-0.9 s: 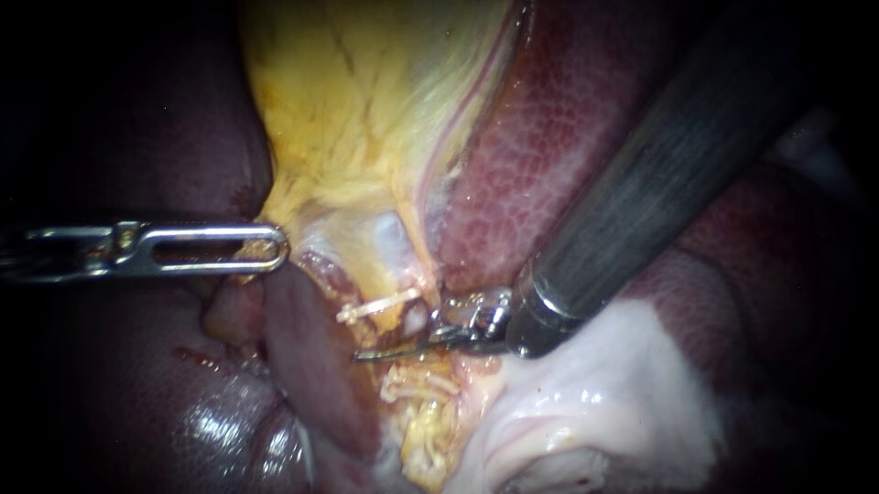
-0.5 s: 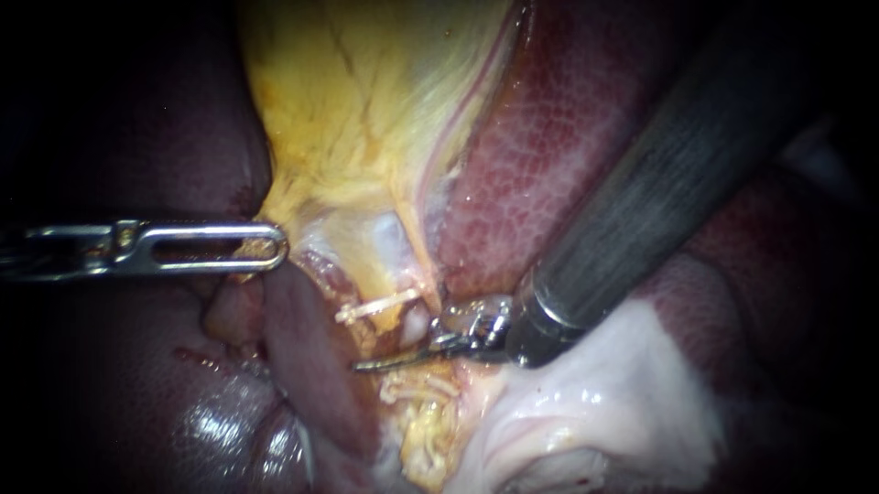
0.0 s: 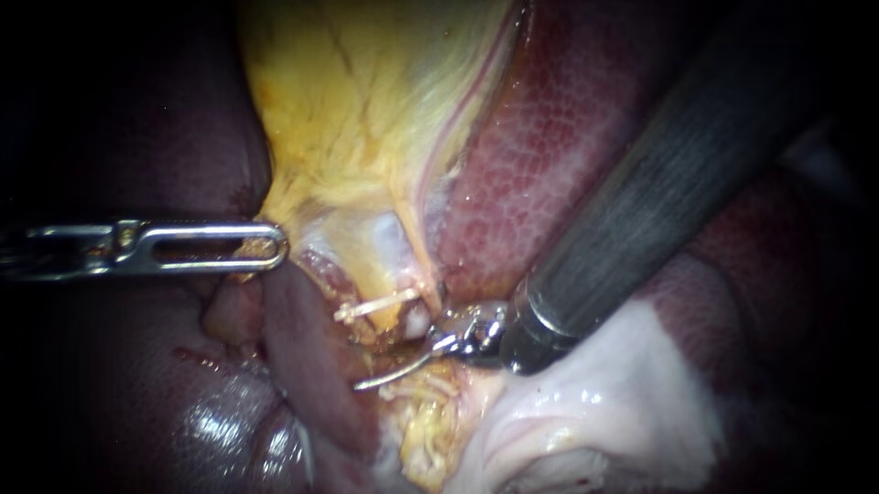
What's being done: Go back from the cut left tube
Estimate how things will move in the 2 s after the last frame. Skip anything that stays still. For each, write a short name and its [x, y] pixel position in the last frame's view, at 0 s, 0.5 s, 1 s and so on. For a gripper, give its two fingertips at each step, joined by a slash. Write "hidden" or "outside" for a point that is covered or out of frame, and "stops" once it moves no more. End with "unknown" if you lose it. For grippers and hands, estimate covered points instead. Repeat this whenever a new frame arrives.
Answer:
yellow gallbladder with clipped duct: [379, 134] [379, 134] [380, 134] [387, 135] [409, 137]
left gripper: [286, 243]/[283, 251] [286, 242]/[283, 250] [287, 242]/[285, 250] [308, 245]/[305, 253] [365, 255]/[361, 262]
right gripper: [356, 350]/[354, 387] [427, 312]/[437, 361] [493, 272]/[512, 332] [527, 237]/[544, 300] [523, 240]/[541, 302]

